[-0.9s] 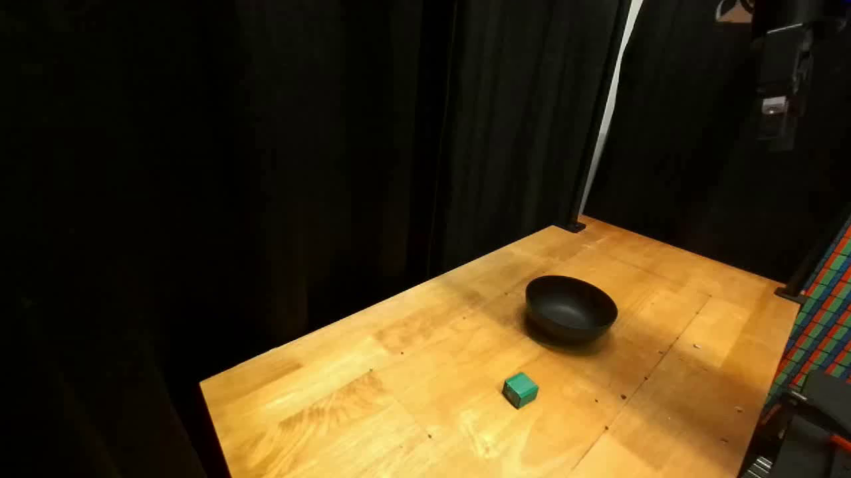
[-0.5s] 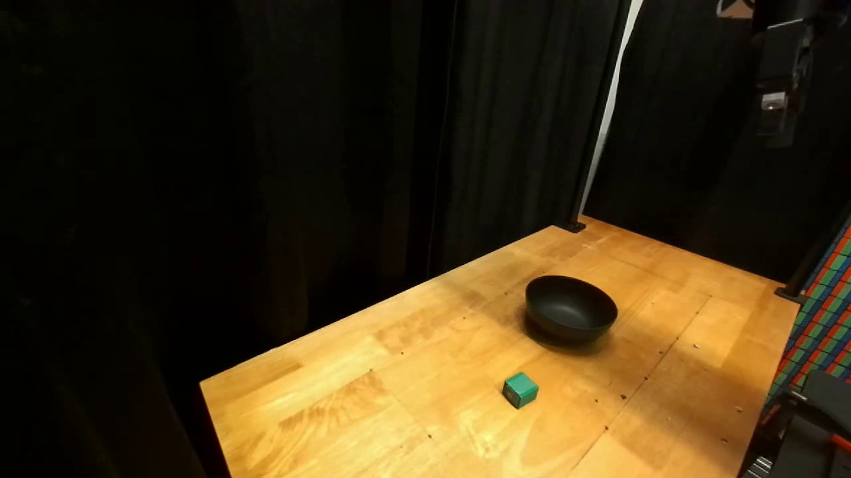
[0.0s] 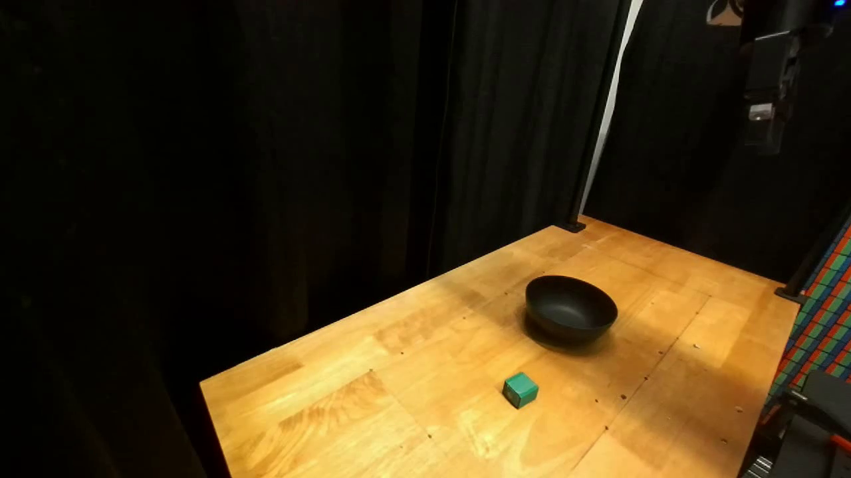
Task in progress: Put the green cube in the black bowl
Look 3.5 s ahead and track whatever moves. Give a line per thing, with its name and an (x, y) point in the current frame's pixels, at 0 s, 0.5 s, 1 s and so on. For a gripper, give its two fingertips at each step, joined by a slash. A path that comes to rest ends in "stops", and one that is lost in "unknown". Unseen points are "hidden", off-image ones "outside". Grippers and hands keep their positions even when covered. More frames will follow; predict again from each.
green cube: (520, 390) (520, 390) (520, 390) (520, 390) (520, 390) (520, 390) (520, 382) (542, 307)
gripper: (767, 154)/(757, 146) (668, 223)/(656, 234) (596, 306)/(581, 332) (552, 346)/(533, 375) (544, 370)/(524, 401) (532, 385)/(515, 414) (527, 385)/(516, 401) (544, 307)/(531, 319)

